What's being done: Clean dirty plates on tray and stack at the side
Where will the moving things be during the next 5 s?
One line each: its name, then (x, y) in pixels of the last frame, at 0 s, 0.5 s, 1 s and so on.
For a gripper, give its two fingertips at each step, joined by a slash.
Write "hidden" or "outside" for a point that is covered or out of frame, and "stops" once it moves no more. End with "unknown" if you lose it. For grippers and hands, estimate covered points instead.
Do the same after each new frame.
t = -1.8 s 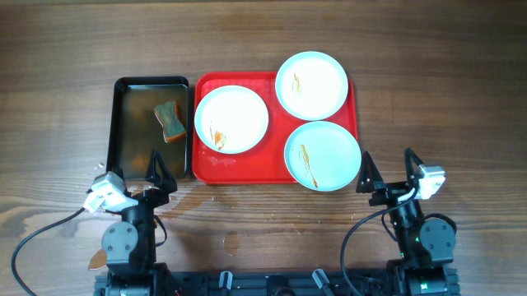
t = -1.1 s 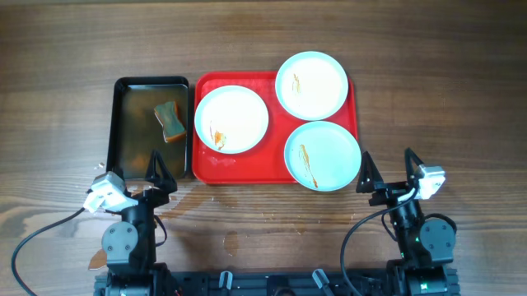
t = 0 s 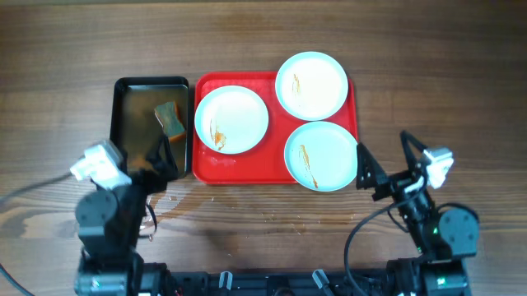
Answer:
green and orange sponge: (170, 121) (170, 121) (170, 121) (170, 121) (170, 121) (170, 121) (170, 121) (170, 117) (168, 113) (167, 109) (169, 107)
robot's left gripper: (125, 146)/(163, 132) (123, 117)/(166, 95) (131, 109)/(168, 89) (135, 105)/(155, 92) (141, 104)/(152, 97) (161, 117)/(171, 110) (172, 125)/(179, 122) (172, 114)/(172, 114) (168, 105)/(168, 105) stops
robot's right gripper: (360, 141)/(401, 130) (331, 83)/(366, 77) (272, 68)/(300, 67) (259, 115)/(278, 115) (263, 119)/(265, 120) stops

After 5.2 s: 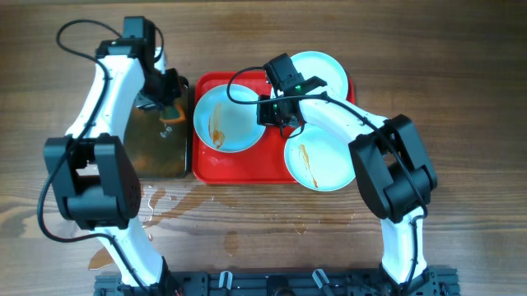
green and orange sponge: (170, 106) (217, 120) (223, 125) (221, 111) (216, 118) (212, 123) (217, 118) (221, 114) (232, 112) (223, 112) (238, 120)
robot's left gripper: (172, 103)/(172, 103) (219, 117)/(219, 117) (231, 118)/(231, 117) (212, 117)/(213, 117) (236, 110)/(236, 110) (222, 135)/(223, 135) (236, 106)/(236, 106) (216, 128)/(216, 128) (228, 103)/(228, 103) (223, 107)/(223, 107) (242, 129)/(242, 129)

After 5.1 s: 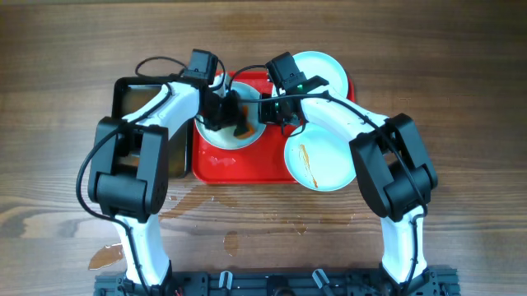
light blue plate: (231, 115) (231, 115) (229, 112) (223, 93) (247, 91) (262, 83) (306, 73) (381, 91) (398, 118) stops
light blue plate: (322, 155) (322, 155) (322, 155) (322, 155) (322, 155) (322, 155) (322, 155) (322, 155) (322, 155) (308, 151) (272, 140)
green and orange sponge: (242, 122) (226, 128) (195, 118) (132, 118) (119, 118) (122, 117) (146, 109) (185, 101) (193, 104) stops
robot's left gripper: (243, 119)/(243, 119) (217, 116)/(217, 116) (194, 100)/(194, 100) (119, 111)/(119, 111) (112, 112)/(112, 112) (121, 110)/(121, 109) (136, 100)/(136, 100) (189, 91)/(189, 91) stops
robot's right gripper: (263, 117)/(264, 117) (262, 117)/(264, 117) (252, 114)/(262, 115) (259, 99)/(259, 99) (269, 90)/(269, 90) (288, 78)/(289, 78) (297, 73)/(298, 73) (451, 114)/(451, 114) (407, 126)/(418, 136) (357, 171)/(364, 174) (324, 152)/(324, 152)

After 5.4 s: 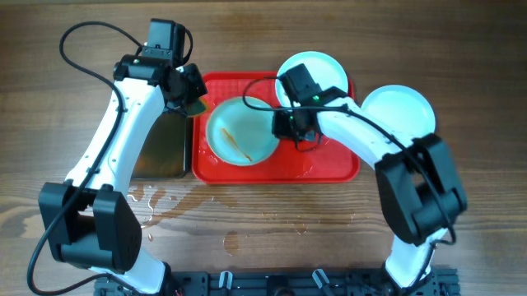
light blue plate: (243, 131) (231, 124) (229, 124) (232, 119) stops
green and orange sponge: (193, 104) (194, 102) (195, 103) (203, 114) (222, 127) (227, 109) (232, 130) (220, 136) (226, 137) (222, 126) (220, 122)
robot's left gripper: (192, 93)/(192, 93) (192, 93)/(192, 93) (192, 91)/(192, 91) (204, 109)/(204, 109) (229, 136)/(229, 136) (213, 109)/(213, 109) (241, 114)/(241, 114) (231, 136)/(231, 136) (207, 123)/(207, 123) (242, 112)/(242, 112) (232, 137)/(233, 137)
robot's right gripper: (278, 133)/(283, 134) (264, 107)/(273, 105) (264, 129)/(264, 129) (266, 124)/(266, 124) stops

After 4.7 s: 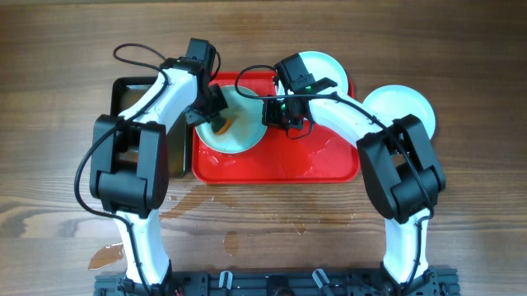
light blue plate: (231, 119) (231, 119) (236, 117) (252, 115) (293, 106) (312, 88) (358, 96) (403, 119) (398, 118) stops
light blue plate: (311, 86) (311, 86) (311, 86) (311, 86) (311, 86) (311, 86) (311, 86) (311, 86) (311, 86) (297, 103) (279, 125)
green and orange sponge: (217, 119) (221, 124) (195, 110) (176, 97) (179, 93) (179, 93) (179, 92) (180, 91) (182, 88) stops
robot's left gripper: (214, 119)/(214, 118) (226, 123)/(226, 122) (176, 82)/(176, 82) (175, 91)/(175, 91) (179, 86)/(179, 86) (179, 86)/(180, 86) (179, 84)/(180, 84) (180, 84)/(180, 83) (182, 81)/(183, 81) stops
robot's right gripper: (265, 121)/(265, 122) (265, 122)/(265, 122) (257, 124)/(261, 124) (295, 106)/(295, 106) (321, 108)/(321, 108) (322, 94)/(322, 94) (412, 96)/(413, 97) (435, 132)/(437, 133) (356, 80)/(371, 86) (338, 107)/(341, 108) (303, 133)/(317, 136)

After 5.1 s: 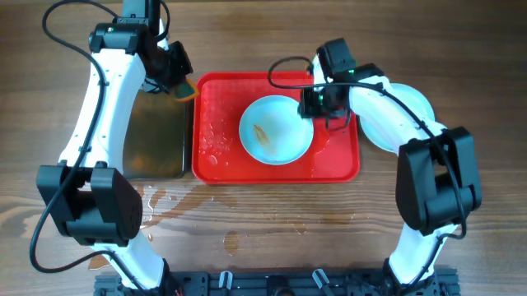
light blue plate: (276, 130) (266, 118) (262, 118) (260, 121) (257, 124) (254, 127) (252, 130) (249, 132) (253, 127) stops
green and orange sponge: (183, 86) (183, 86) (201, 95) (224, 107) (247, 119) (251, 129) (245, 134) (231, 143) (229, 134) (224, 117) (219, 99)
robot's left gripper: (182, 78)/(183, 78) (183, 78)/(183, 78) (183, 76)/(183, 76) (246, 98)/(246, 98) (246, 136)/(246, 136) (226, 120)/(226, 120) (260, 129)/(260, 129) (222, 145)/(222, 145) (251, 108)/(251, 108) (238, 145)/(238, 145) (212, 90)/(212, 90)
robot's right gripper: (299, 112)/(314, 112) (301, 115)/(302, 115) (291, 117)/(301, 121) (291, 127)/(291, 127) (290, 127)/(290, 127) (286, 128)/(287, 128) (286, 129)/(287, 129) (283, 131)/(283, 131) (288, 128)/(289, 128) (288, 128)/(289, 128) (287, 122)/(288, 122)

